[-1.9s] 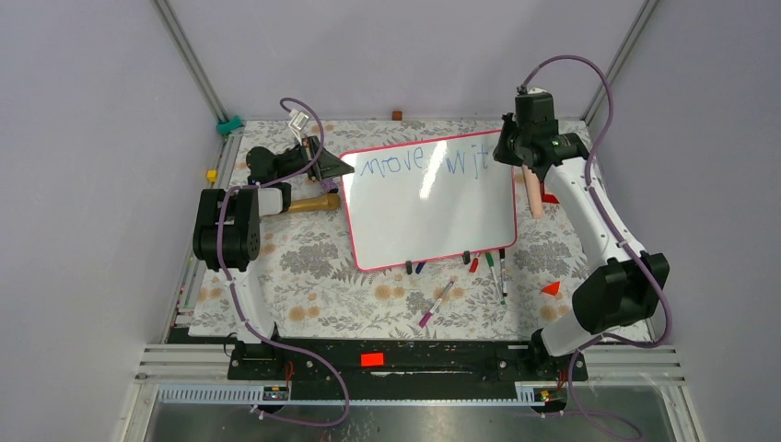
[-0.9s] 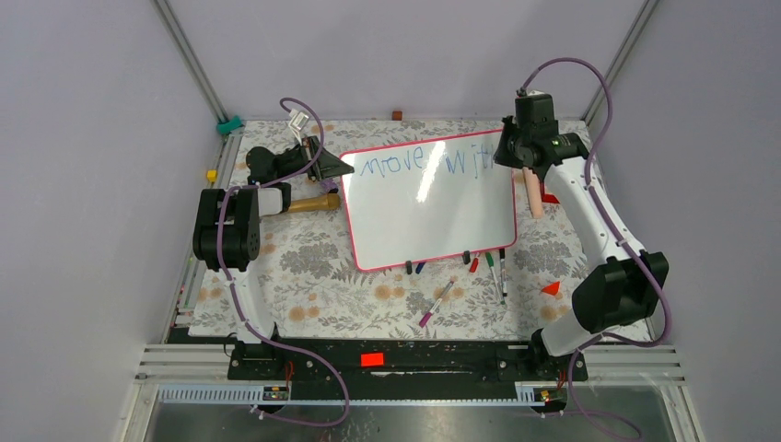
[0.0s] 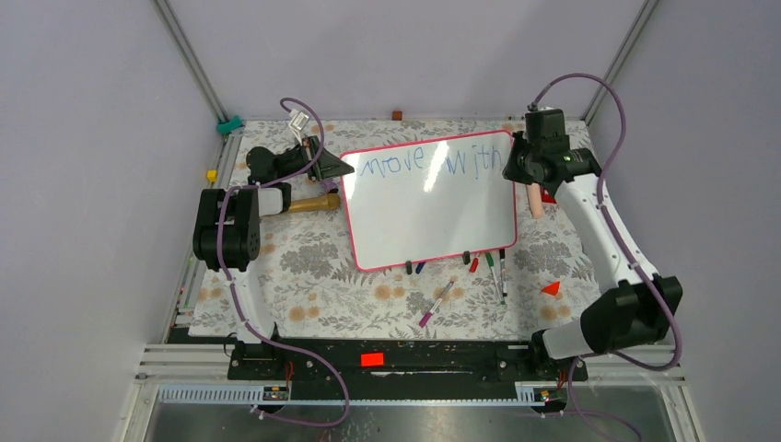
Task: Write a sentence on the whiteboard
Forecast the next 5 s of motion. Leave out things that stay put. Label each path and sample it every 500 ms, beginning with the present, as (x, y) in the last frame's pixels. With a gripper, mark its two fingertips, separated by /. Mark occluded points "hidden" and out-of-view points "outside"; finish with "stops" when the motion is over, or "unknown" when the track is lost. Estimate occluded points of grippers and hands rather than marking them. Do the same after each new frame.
robot's right gripper: (507, 172)/(509, 173) (493, 167)/(495, 167) (445, 177)/(447, 177) (414, 175)/(416, 175) (390, 185)/(392, 184) (374, 205)/(376, 204) (370, 209)/(372, 208) (371, 213)/(373, 212) (379, 229)/(381, 228) (378, 225)/(380, 224) (374, 205)/(376, 204)

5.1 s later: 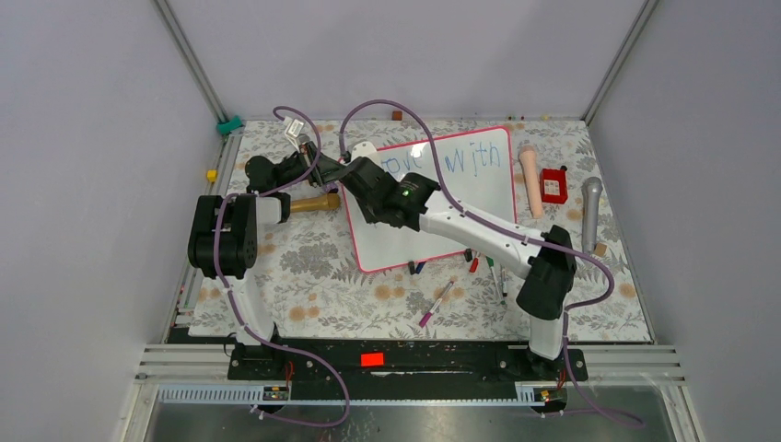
robot's right gripper: (373, 206)/(375, 205) (373, 209)/(374, 209) (377, 211)/(379, 210) (380, 217)/(382, 216) (381, 219)/(383, 218) (388, 206)/(390, 205) (386, 208)/(388, 207) (391, 216)/(393, 215) (392, 204)/(394, 203) (397, 214)/(399, 213) (399, 205)/(401, 204)

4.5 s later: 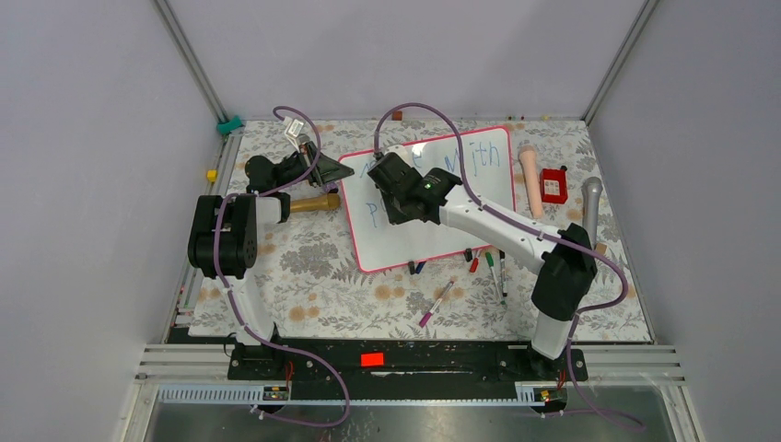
robot's right gripper: (397, 214)/(399, 213) (399, 204)/(401, 203) (400, 203)/(402, 202) (403, 209)/(405, 208) (404, 197)/(406, 196) (404, 197)/(406, 197) (402, 204)/(404, 203) (404, 205)/(406, 205) (412, 199)/(414, 198) (410, 199)/(412, 198) (412, 209)/(414, 208)

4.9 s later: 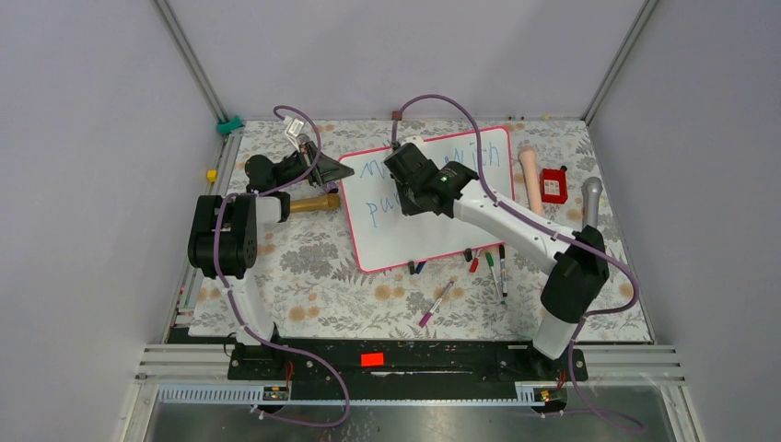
robot's right gripper: (410, 205)/(412, 205) (420, 226)/(422, 225) (407, 197)/(409, 196) (409, 198)/(411, 197) (413, 197)/(415, 196) (417, 209)/(419, 208) (414, 203)/(416, 202) (422, 195)/(424, 195) (424, 194)/(426, 193) (421, 200)/(423, 200) (428, 201)/(430, 200)

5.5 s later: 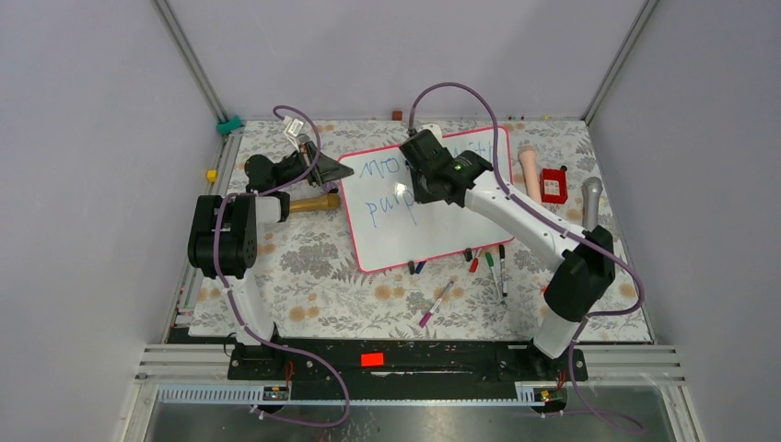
robot's right gripper: (424, 193)/(426, 193) (431, 193)/(433, 193) (431, 190)/(433, 189) (431, 191)/(433, 191) (436, 197)/(438, 197) (434, 205)/(436, 204) (439, 197)/(442, 196) (442, 196)/(444, 196) stops

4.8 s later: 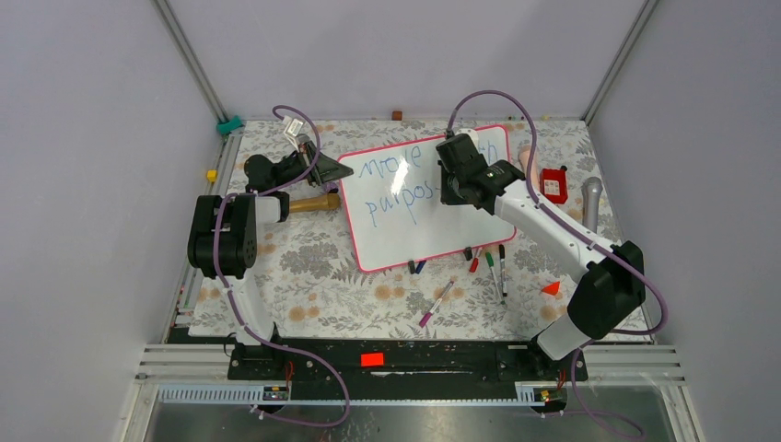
robot's right gripper: (448, 195)/(449, 195) (445, 188)/(447, 188) (440, 188)/(441, 188) (448, 205)/(450, 205) (455, 207)/(457, 207) (445, 233)/(447, 233) (441, 226)/(443, 226) (443, 233)/(444, 233) (443, 237)/(445, 237) (442, 223)/(444, 223) (448, 222)/(449, 222)

